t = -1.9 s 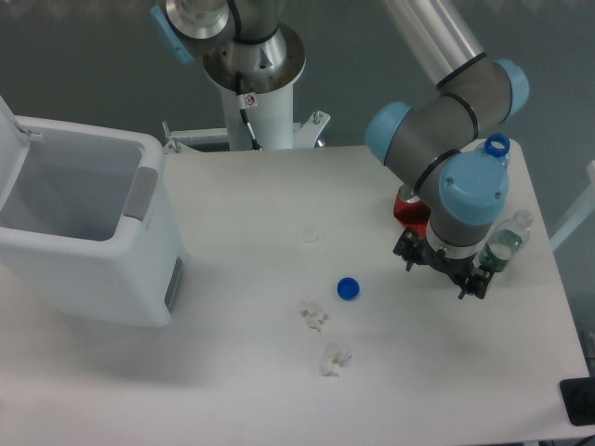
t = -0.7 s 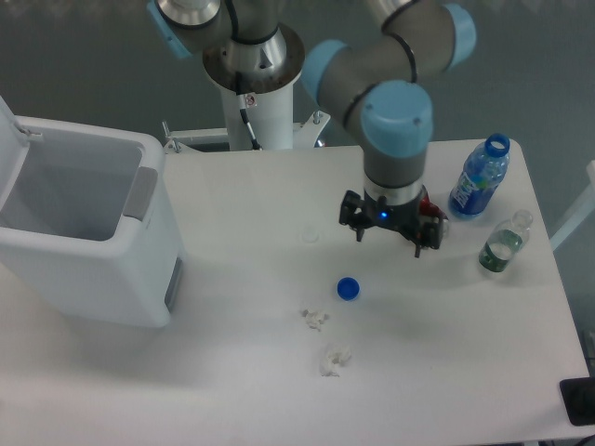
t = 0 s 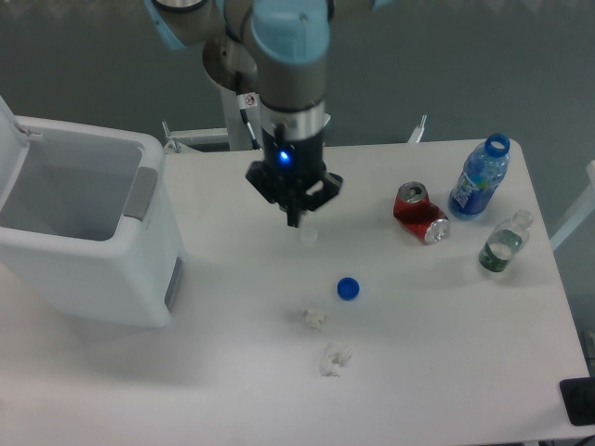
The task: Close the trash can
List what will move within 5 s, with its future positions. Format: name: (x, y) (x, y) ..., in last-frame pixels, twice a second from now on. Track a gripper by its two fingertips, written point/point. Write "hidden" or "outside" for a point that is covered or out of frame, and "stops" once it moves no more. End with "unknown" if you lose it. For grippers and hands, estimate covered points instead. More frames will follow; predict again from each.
gripper: (294, 225)/(289, 224) (231, 178)/(224, 177) (121, 109)/(114, 107) (25, 47)/(16, 43) outside outside outside outside outside outside outside

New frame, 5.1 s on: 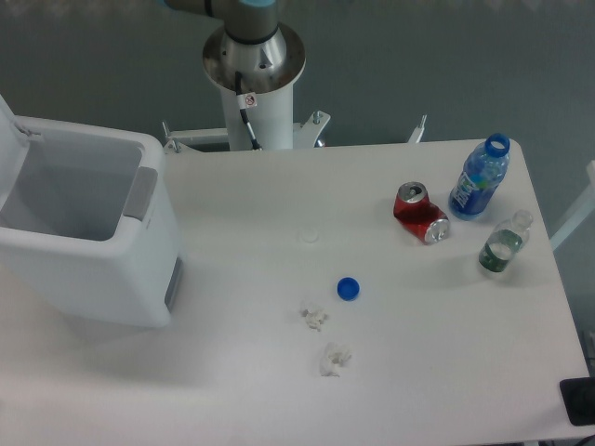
white trash can lid: (7, 147) (7, 145) (7, 142) (7, 134) (10, 136) (17, 151) (31, 158) (43, 165) (51, 170) (56, 174) (60, 177)
gripper: outside outside outside outside outside (33, 116)/(29, 115) (57, 133)/(53, 133) (73, 150)/(69, 149) (87, 163)/(83, 162) (100, 176)/(96, 176) (105, 183)/(101, 182)

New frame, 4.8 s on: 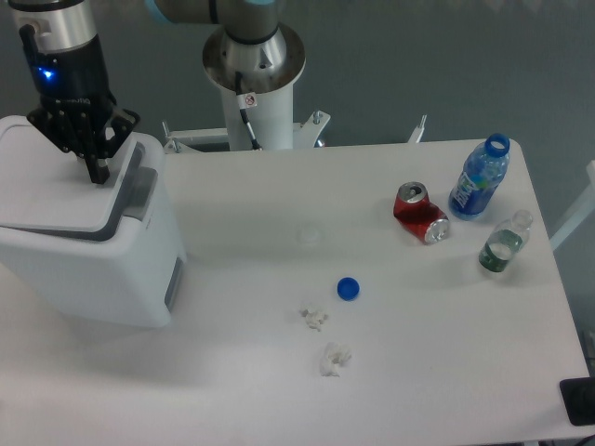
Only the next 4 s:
gripper: (103, 181)/(99, 180) (107, 189)/(103, 189) (109, 193)/(105, 192) (111, 198)/(107, 197) (114, 198)/(110, 198) (109, 186)/(105, 185) (144, 183)/(126, 182) (240, 193)/(198, 194) (355, 227)/(292, 230)

